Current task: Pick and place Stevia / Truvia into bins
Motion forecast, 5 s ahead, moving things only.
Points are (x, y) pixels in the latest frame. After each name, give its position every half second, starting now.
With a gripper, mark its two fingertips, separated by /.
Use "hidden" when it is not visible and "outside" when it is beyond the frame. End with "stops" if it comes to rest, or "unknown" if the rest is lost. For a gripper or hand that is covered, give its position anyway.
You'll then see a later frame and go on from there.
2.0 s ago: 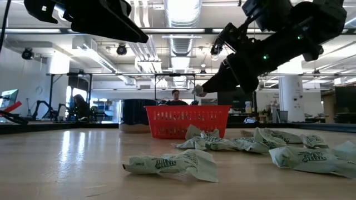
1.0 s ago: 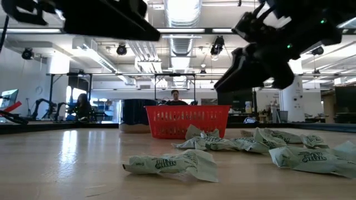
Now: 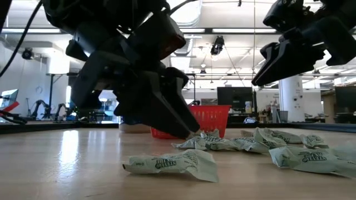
green stevia packet: (191, 144) (192, 144) (193, 144) (189, 143) (182, 109) (191, 85) hidden hidden hidden hidden hidden
green stevia packet: (251, 134) (251, 134) (251, 134) (251, 134) (251, 134) (251, 134) (251, 134) (249, 135) (248, 135) (248, 124) (249, 113)
robot's left gripper: (196, 131)/(187, 137) (194, 136)/(186, 142) (196, 145)/(187, 152) (192, 146)/(188, 150) (186, 111)/(185, 111) (190, 86)/(190, 86) (180, 97)/(180, 100) (176, 64)/(176, 66) outside outside outside
robot's right gripper: (256, 85)/(253, 84) (256, 85)/(254, 85) (256, 85)/(254, 85) (257, 86)/(254, 85) (259, 89)/(256, 88) (259, 90)/(257, 90) (271, 104)/(268, 105) (252, 125)/(248, 123) (247, 137)/(244, 136) (252, 140)/(250, 140) (247, 112)/(247, 112)

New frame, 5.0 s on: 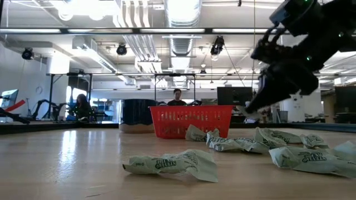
green stevia packet: (249, 113) (220, 94) hidden hidden hidden hidden hidden hidden hidden hidden hidden
green stevia packet: (201, 134) (201, 134) (201, 134) (201, 134) (201, 134) (201, 134) (201, 134) (199, 134) (195, 133) (192, 112) (191, 82)
robot's left gripper: outside (133, 29)/(120, 32) (146, 56)/(133, 61) (151, 79)/(140, 86) (150, 83)/(138, 90) (150, 85)/(138, 93) (150, 85)/(138, 92) (149, 85)/(138, 93) (149, 86)/(137, 94) (148, 88)/(136, 96) (148, 88)/(136, 96)
robot's right gripper: (247, 112)/(247, 112) (221, 83)/(221, 83) (202, 99)/(202, 99) (212, 82)/(209, 83) (221, 115)/(216, 114) (212, 113)/(209, 112) (222, 132)/(217, 131) (217, 132)/(214, 131) (213, 133)/(212, 133) (211, 119)/(211, 119) (205, 87)/(205, 87)

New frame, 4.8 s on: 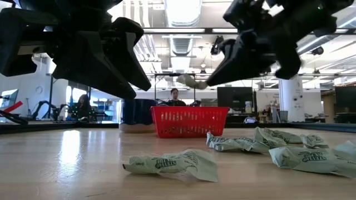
green stevia packet: (224, 144) (224, 144) (224, 144) (224, 144) (224, 144) (223, 143) (216, 131) (197, 107) (181, 89) hidden hidden
robot's left gripper: (147, 88)/(135, 97) (148, 89)/(136, 97) (148, 89)/(136, 98) (156, 82)/(146, 89) (201, 106)/(196, 112) (216, 139)/(213, 147) (203, 144)/(203, 144) (180, 79)/(180, 79) (172, 89)/(172, 89) (168, 90)/(169, 94) (167, 84)/(168, 91)
robot's right gripper: (207, 85)/(207, 85) (206, 95)/(206, 95) (240, 109)/(236, 109) (269, 114)/(263, 115) (293, 122)/(286, 122) (289, 121)/(283, 121) (290, 123)/(285, 123) (291, 128)/(287, 128) (289, 127)/(285, 127) (288, 126)/(283, 126) (277, 119)/(272, 119)

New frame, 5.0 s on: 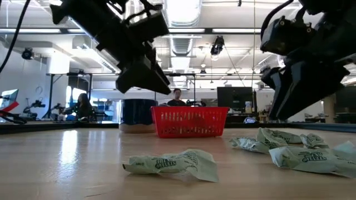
green stevia packet: (284, 137) (284, 137) (285, 137) (286, 137) (256, 107) (220, 90) (201, 91) (192, 102) (190, 104) stops
green stevia packet: (174, 165) (174, 165) (174, 165) (174, 165) (174, 165) (174, 165) (174, 165) (174, 165) (174, 165) (174, 165) (167, 160)
robot's left gripper: (167, 84)/(168, 91) (159, 38)/(159, 41) outside outside outside (126, 8)/(120, 8) (126, 7)/(119, 6) (122, 31)/(103, 29) (138, 88)/(108, 91) (152, 121)/(133, 122) (152, 163)/(135, 173)
robot's right gripper: (277, 119)/(272, 119) (277, 127)/(269, 126) (273, 130)/(266, 129) (271, 141)/(266, 139) (249, 116)/(249, 116) (197, 75)/(197, 75) (195, 85)/(195, 85) (196, 84)/(196, 82) (214, 77)/(209, 77) (234, 85)/(228, 86) (235, 86)/(229, 87)

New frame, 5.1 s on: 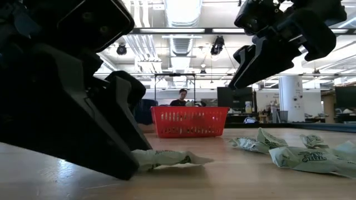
green stevia packet: (166, 159) (160, 79) (169, 81) (173, 91) hidden hidden hidden hidden hidden hidden hidden
green stevia packet: (270, 139) (270, 139) (270, 139) (270, 139) (270, 139) (266, 131) (254, 109) (243, 87) (236, 74) hidden hidden
robot's left gripper: (149, 167)/(135, 175) (136, 86)/(135, 86) (162, 58)/(162, 58) (167, 86)/(167, 86) (166, 89)/(166, 92) (158, 92)/(157, 95) (153, 54)/(150, 52) (143, 25)/(137, 17) (143, 26)/(137, 20) (141, 29)/(135, 23) (142, 35)/(136, 30)
robot's right gripper: (236, 88)/(231, 89) (249, 100)/(244, 101) (256, 103)/(251, 103) (264, 82)/(255, 86) (277, 102)/(262, 104) (277, 129)/(262, 128) (277, 141)/(268, 140) (272, 126)/(271, 126) (219, 71)/(219, 71) (204, 91)/(204, 91) (202, 94)/(203, 92)

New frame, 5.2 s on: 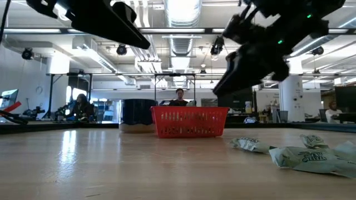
green stevia packet: (314, 142) (312, 140) (311, 139) (308, 139) (304, 140) (300, 140) (300, 140) (304, 138) (256, 102) (220, 76) hidden
robot's right gripper: (215, 95)/(213, 94) (292, 119)/(281, 120) (310, 142)/(302, 142) (312, 144)/(304, 144) (283, 125)/(283, 125) (275, 108)/(275, 108) (282, 132)/(274, 130) (291, 143)/(285, 142) (262, 116)/(262, 116) (207, 75)/(207, 75) (203, 87)/(204, 86)

